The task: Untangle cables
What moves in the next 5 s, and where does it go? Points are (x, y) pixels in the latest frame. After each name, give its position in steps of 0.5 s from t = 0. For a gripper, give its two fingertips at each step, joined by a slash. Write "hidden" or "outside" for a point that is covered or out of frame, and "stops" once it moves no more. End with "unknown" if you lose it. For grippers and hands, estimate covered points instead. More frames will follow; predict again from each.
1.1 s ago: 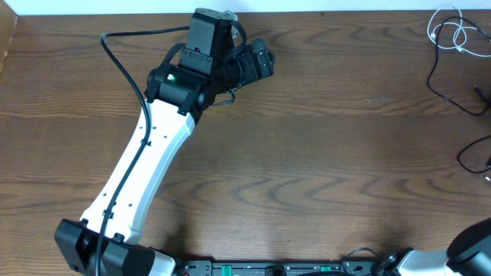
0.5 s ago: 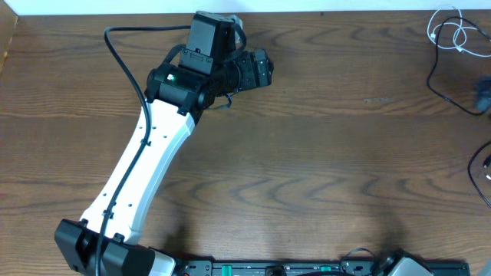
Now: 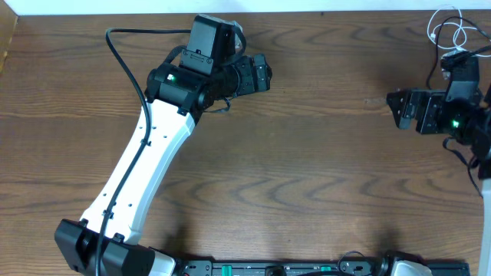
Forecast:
robot's left gripper: (236, 78)/(271, 72) (235, 78)/(271, 72) (235, 78)/(271, 72) (235, 78)/(271, 72) (235, 78)/(271, 72) (235, 78)/(271, 72) (235, 78)/(271, 72) (228, 83)/(264, 78) (164, 64)/(205, 57) (134, 103)/(177, 105) (137, 143)/(177, 142)
robot's right gripper: (389, 97)/(431, 97) (388, 125)/(434, 123) (399, 102)/(451, 94) (385, 130)/(440, 123) (364, 151)/(411, 145) (358, 157)/(402, 150) stops

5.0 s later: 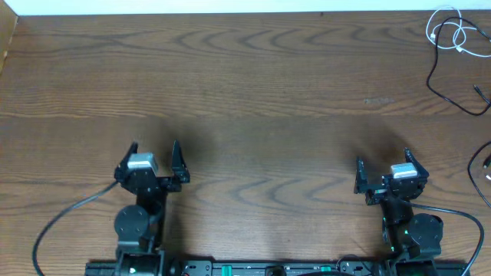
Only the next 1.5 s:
robot's left gripper: (137, 143)/(177, 142) (135, 158)/(173, 153) stops

